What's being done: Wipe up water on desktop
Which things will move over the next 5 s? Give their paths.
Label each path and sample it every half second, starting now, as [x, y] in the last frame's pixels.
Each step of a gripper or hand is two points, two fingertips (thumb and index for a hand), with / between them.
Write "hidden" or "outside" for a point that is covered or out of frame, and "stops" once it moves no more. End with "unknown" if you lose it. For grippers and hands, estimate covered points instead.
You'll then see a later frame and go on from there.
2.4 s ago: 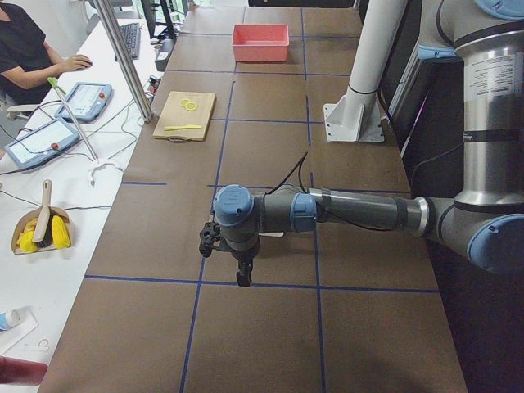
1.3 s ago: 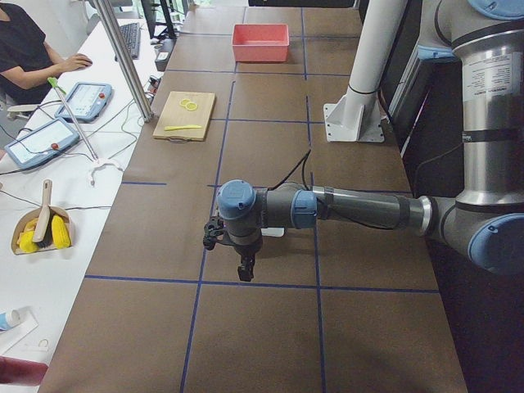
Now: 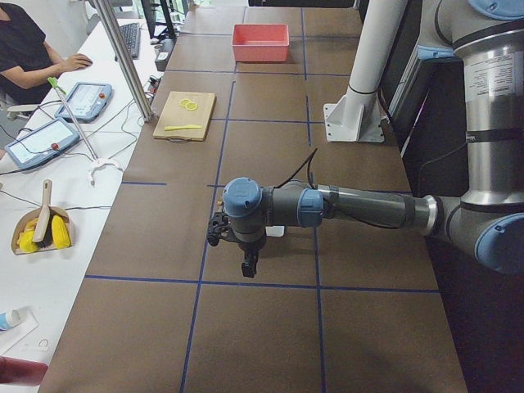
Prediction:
grey and pink cloth: hidden hidden hidden [242, 213] [242, 213] [242, 213] [242, 211] [245, 175] [247, 138] [252, 108] [252, 94]
human hand (person's right) on the left: [83, 57]/[93, 63] [83, 57]/[93, 63] [83, 57]/[93, 63] [83, 57]/[93, 63] [83, 57]/[93, 63] [73, 56]/[82, 62] [61, 54]/[67, 60] [62, 58]/[68, 60] [63, 62]/[69, 60] [62, 64]/[69, 61] [54, 58]/[60, 56]
robot's left gripper: [253, 272]/[259, 244] [247, 264]/[254, 236] [237, 232]/[242, 207] [240, 212]/[243, 190] [241, 213]/[244, 195] [241, 210]/[242, 201] [242, 203]/[242, 202] [241, 176]/[241, 175] [243, 124]/[243, 124] [253, 95]/[253, 94] [251, 76]/[251, 75]
robot's right gripper: [266, 8]/[264, 2] [265, 11]/[263, 6] [264, 15]/[262, 9] [264, 16]/[261, 10] [265, 16]/[262, 10] [265, 16]/[262, 11] [265, 16]/[262, 11] [262, 22]/[258, 16] [252, 36]/[249, 32] [247, 45]/[243, 42] [251, 55]/[245, 51]

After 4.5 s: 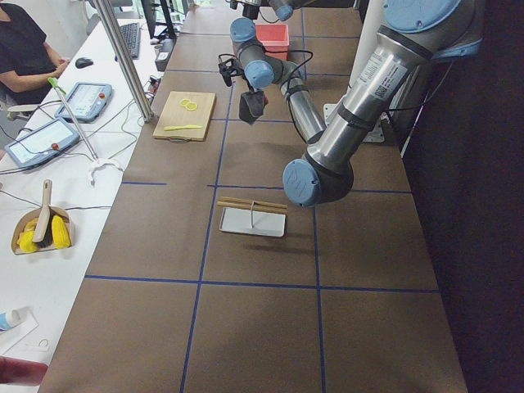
grey and pink cloth: [252, 106] [253, 94] [253, 89] [254, 84] [255, 81] [257, 79] [258, 77] [270, 88] [278, 96] hidden hidden
human hand (person's right) on the left: [62, 64]/[69, 61] [53, 57]/[58, 54] [32, 38]/[34, 35] [12, 19]/[10, 16] [4, 11]/[0, 8] [5, 11]/[1, 8] [7, 11]/[2, 7] [8, 11]/[2, 7] [8, 10]/[2, 6] stops
robot's left gripper: [253, 93]/[253, 92] [251, 75]/[251, 74] [252, 67]/[252, 67] [256, 65]/[256, 65] [259, 65]/[258, 65] [260, 66]/[259, 65] [259, 70]/[249, 60] [250, 90]/[238, 74] [243, 105]/[233, 87] [243, 107]/[232, 90] [239, 114]/[229, 97]
robot's right gripper: [247, 46]/[243, 43] [252, 56]/[246, 52] [260, 66]/[251, 61] [262, 70]/[253, 65] [260, 71]/[254, 68] [256, 69]/[256, 69] [256, 69]/[256, 69] [271, 74]/[271, 74] [279, 90]/[279, 90] [271, 85]/[271, 85] [268, 75]/[268, 74]

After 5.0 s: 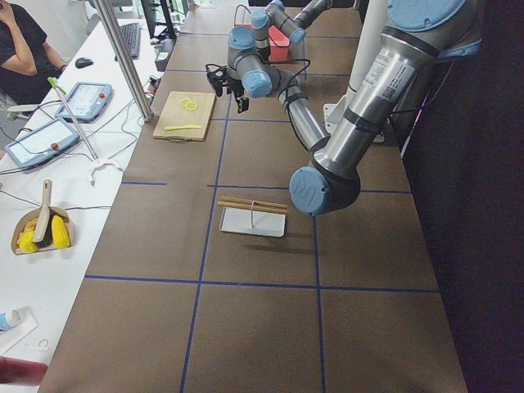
grey and pink cloth: hidden hidden hidden [268, 101] [271, 79] [266, 49] [260, 20] [260, 29] [260, 38] stops
human hand (person's right) on the left: [5, 7]/[1, 2] [5, 7]/[1, 2] [4, 7]/[1, 2] [5, 8]/[1, 3] [6, 8]/[2, 4] [5, 8]/[1, 3] [4, 7]/[1, 3] [7, 9]/[2, 4] [11, 10]/[3, 5] [27, 22]/[22, 18] [46, 36]/[47, 35]
robot's left gripper: [240, 113]/[230, 96] [234, 126]/[225, 108] [234, 129]/[225, 111] [234, 129]/[226, 111] [235, 129]/[226, 111] [235, 129]/[226, 111] [235, 134]/[227, 115] [235, 135]/[227, 117] [236, 134]/[227, 116] [236, 135]/[228, 116] [241, 167]/[239, 148]
robot's right gripper: [268, 75]/[268, 75] [270, 86]/[270, 86] [274, 103]/[274, 102] [273, 97]/[273, 97] [272, 75]/[272, 74] [267, 44]/[267, 44] [265, 13]/[265, 13] [271, 17]/[271, 17] [265, 25]/[264, 24] [264, 27]/[262, 22] [259, 9]/[257, 1]

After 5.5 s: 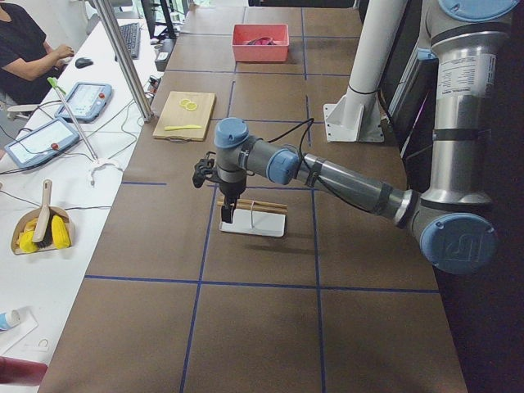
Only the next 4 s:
robot's left gripper: [230, 222]/[237, 199] [236, 254]/[241, 227] [252, 269]/[255, 241] [252, 267]/[255, 239] [253, 259]/[255, 231] [249, 261]/[251, 233] [243, 266]/[246, 237] stops

